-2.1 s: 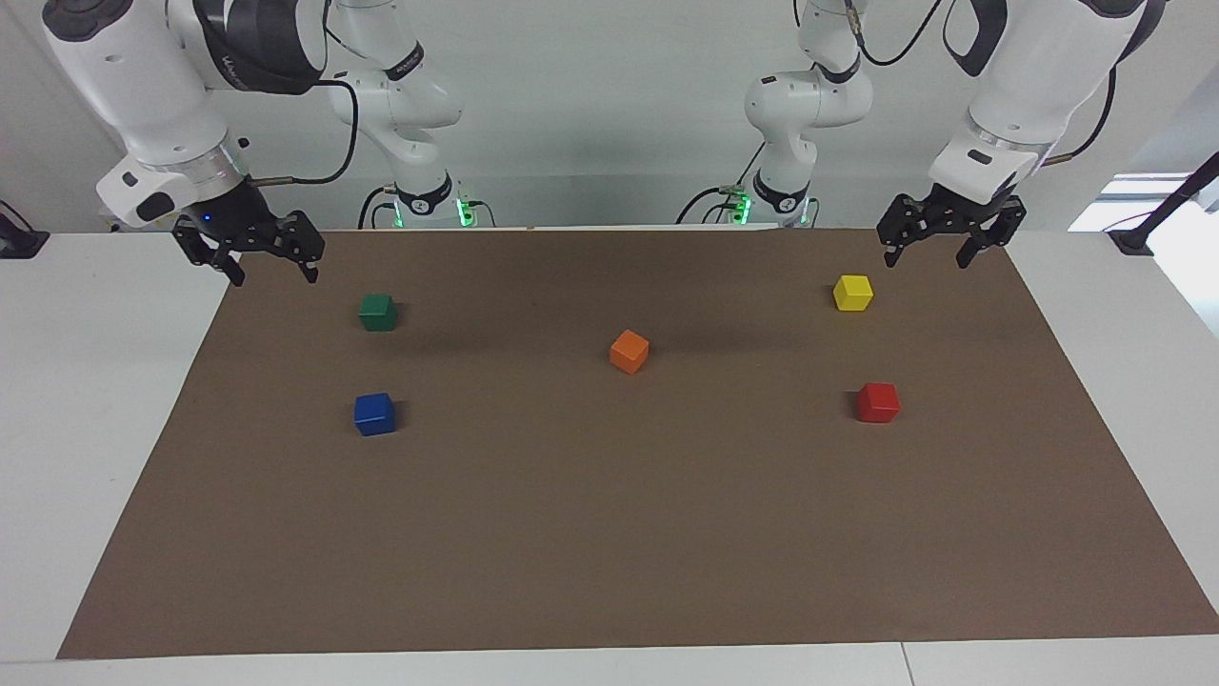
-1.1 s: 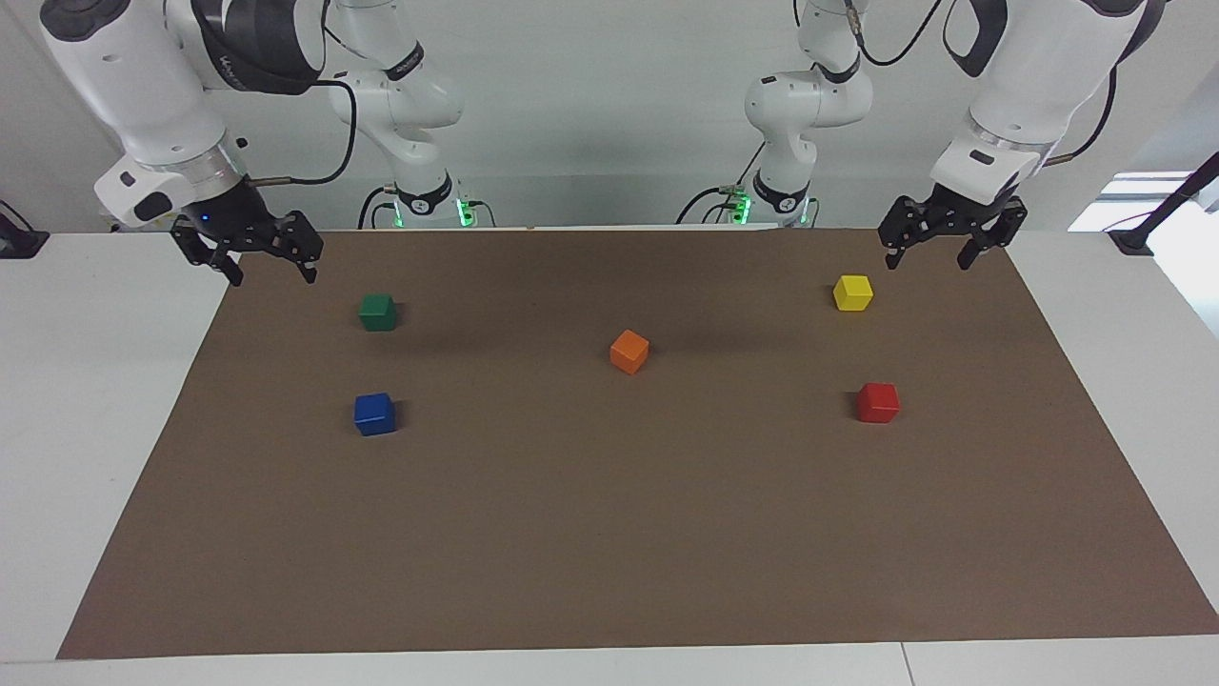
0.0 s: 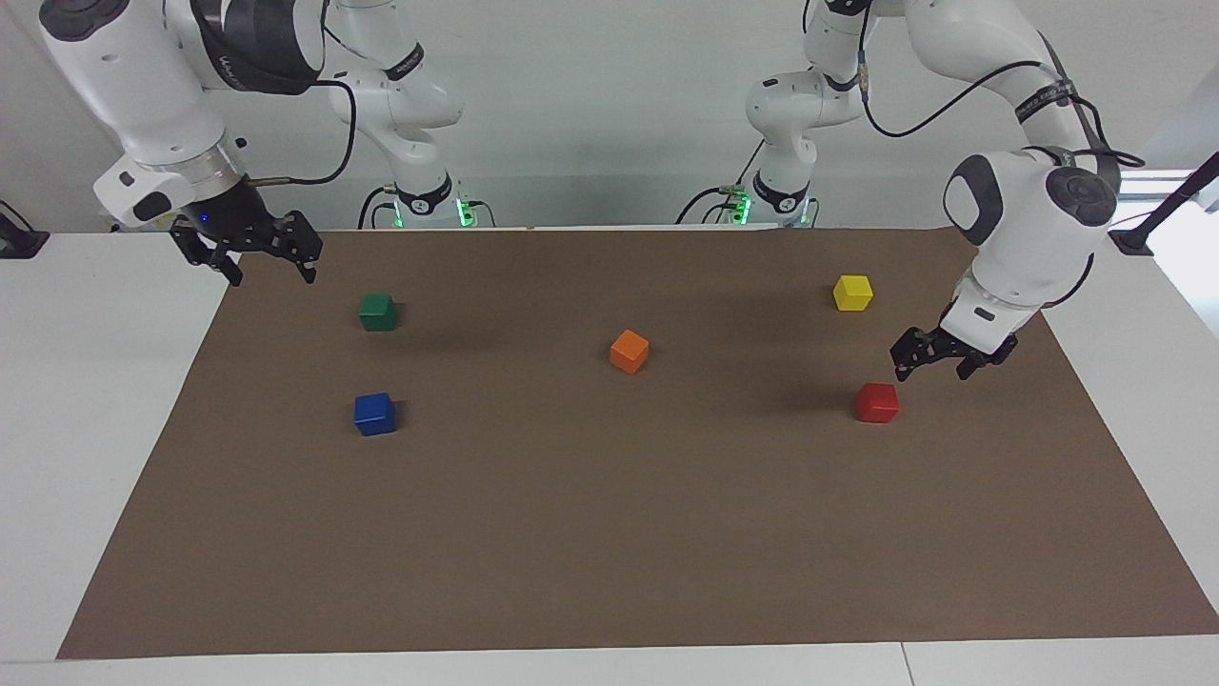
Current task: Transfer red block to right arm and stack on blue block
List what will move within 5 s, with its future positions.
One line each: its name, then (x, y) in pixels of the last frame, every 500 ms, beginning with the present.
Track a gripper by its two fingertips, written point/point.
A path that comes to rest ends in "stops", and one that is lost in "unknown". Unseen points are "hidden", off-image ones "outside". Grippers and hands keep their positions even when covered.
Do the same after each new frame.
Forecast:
red block: (878, 402) (878, 402) (878, 402) (878, 402) (878, 402) (857, 388) (825, 367) (732, 293) (660, 266) (611, 284) (606, 290)
robot's left gripper: (904, 375)/(961, 373) (881, 392)/(934, 391) (867, 401)/(918, 402) (860, 407)/(910, 408) (860, 409)/(902, 410) (861, 410)/(888, 409) (812, 374)/(833, 367) (730, 307)/(740, 291) (646, 284)/(648, 266) (615, 304)/(608, 283) (599, 308)/(592, 285)
robot's right gripper: (241, 283)/(310, 281) (239, 282)/(307, 281) (232, 286)/(301, 285) (246, 290)/(313, 288) (304, 344)/(354, 320) (359, 373)/(380, 335) (390, 370)/(375, 328) (438, 367)/(410, 323) (489, 358)/(457, 319) (533, 345)/(502, 308) (544, 344)/(515, 309)

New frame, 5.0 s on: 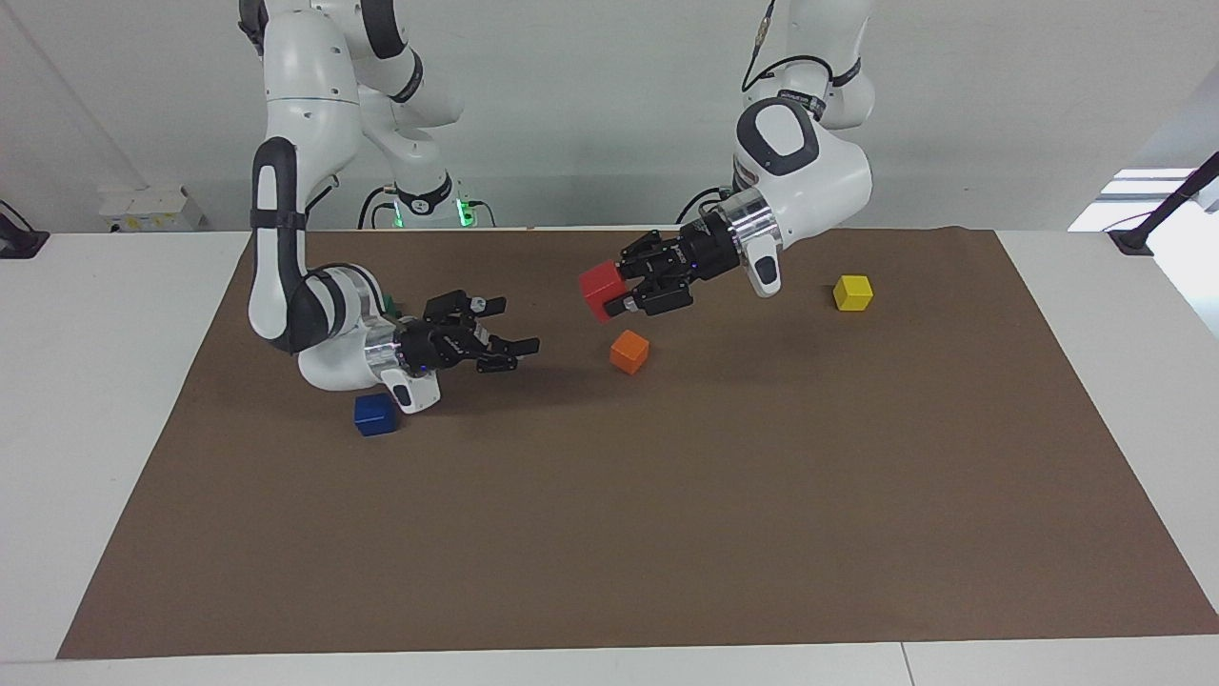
red block: (606, 290) (580, 288) (568, 291) (566, 297) (566, 303) (555, 306) (551, 312) (554, 316) (556, 317) (560, 319) (564, 322)
robot's left gripper: (599, 308)/(591, 285) (579, 308)/(571, 284) (570, 308)/(563, 284) (569, 317)/(563, 293) (567, 326)/(560, 302) (553, 328)/(546, 304) (556, 332)/(548, 309) (558, 335)/(550, 311) (559, 336)/(551, 312) (561, 335)/(548, 295) (575, 342)/(560, 300)
robot's right gripper: (545, 344)/(515, 309) (550, 339)/(522, 304) (560, 333)/(533, 298) (564, 331)/(538, 297) (564, 331)/(538, 297) (575, 333)/(552, 299) (576, 330)/(558, 301) (575, 326)/(561, 304) (576, 326)/(562, 304) (585, 329)/(572, 308) (584, 330)/(572, 309)

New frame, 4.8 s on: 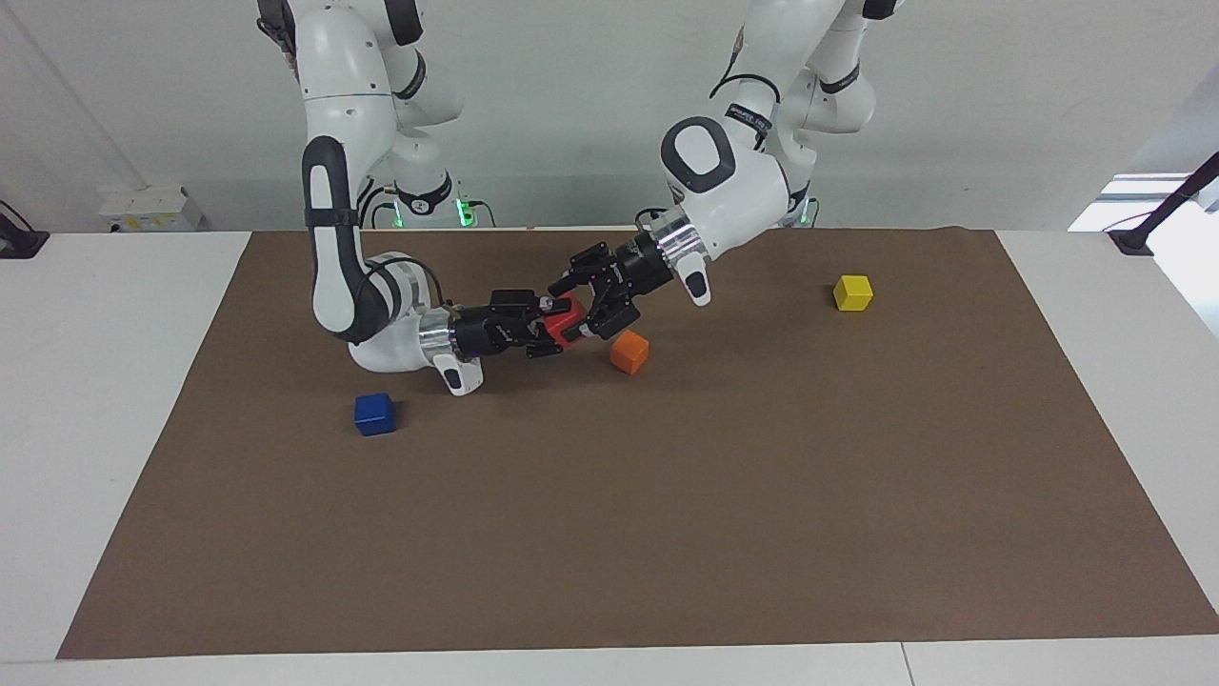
red block: (564, 320) (565, 325) (566, 331) (557, 348) (542, 361) (444, 380) (380, 356) (355, 353) (351, 387) (356, 399) (360, 396)
robot's left gripper: (564, 337)/(550, 295) (603, 355)/(589, 313) (687, 381)/(677, 344) (743, 383)/(749, 355) (789, 356)/(827, 343) (847, 311)/(900, 310) (866, 284)/(927, 281) (869, 267)/(929, 263) (858, 267)/(919, 264) (872, 265)/(934, 262) (870, 266)/(933, 264)
robot's right gripper: (585, 330)/(572, 309) (583, 336)/(572, 316) (581, 342)/(571, 322) (578, 363)/(573, 343) (555, 372)/(564, 356) (445, 394)/(469, 387) (369, 349)/(400, 345) (342, 355)/(375, 353) (337, 394)/(371, 386) (345, 405)/(377, 399) (352, 394)/(384, 393)

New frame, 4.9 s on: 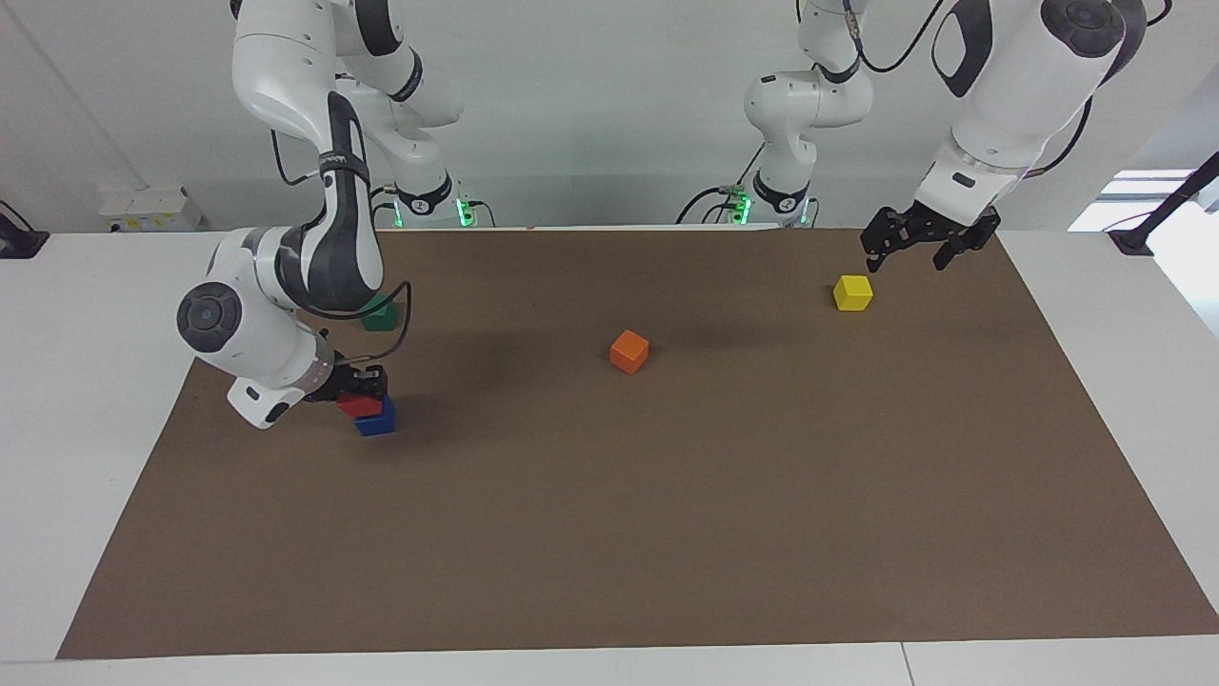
robot's right gripper: (351, 395)/(383, 394) (342, 392)/(374, 392) (353, 400)/(386, 399) (354, 403)/(387, 400) (349, 403)/(381, 399) (348, 403)/(381, 399) (335, 402)/(390, 396) (331, 391)/(389, 384) (287, 336)/(355, 330) (254, 278)/(323, 274) (240, 276)/(308, 274)

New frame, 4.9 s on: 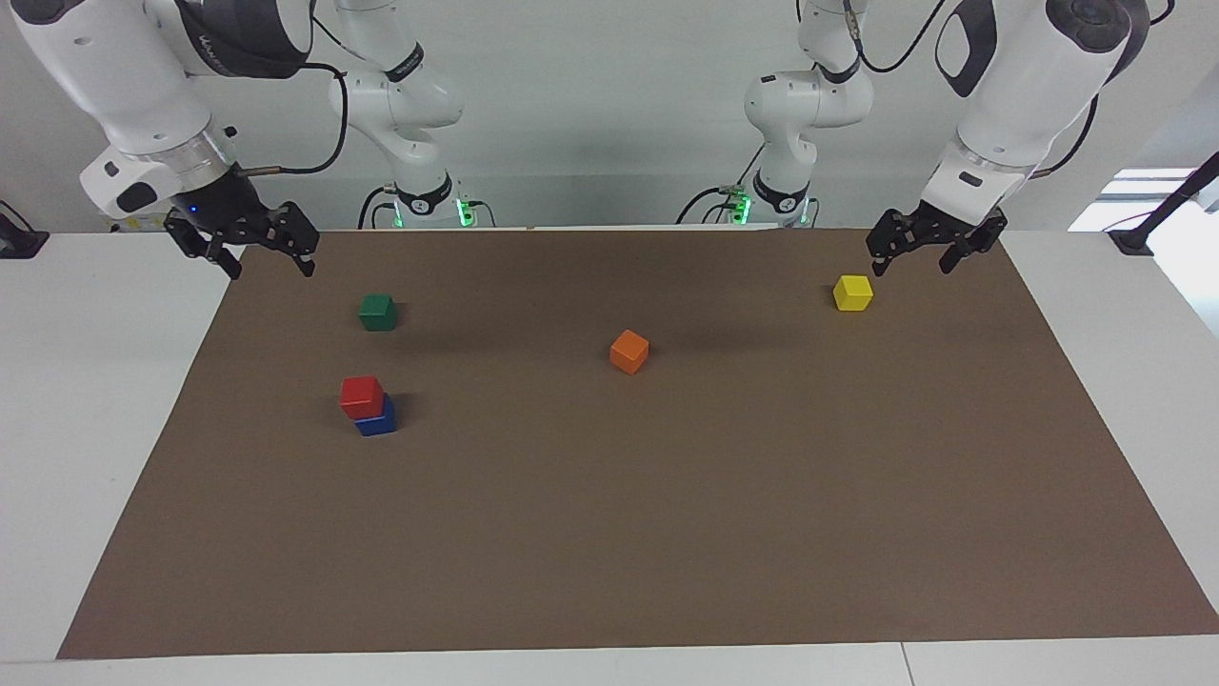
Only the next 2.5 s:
robot's right gripper: (240, 276)/(309, 274) (235, 274)/(304, 273) (204, 265)/(274, 267) (208, 265)/(279, 268) (221, 266)/(293, 268) (228, 267)/(298, 267)

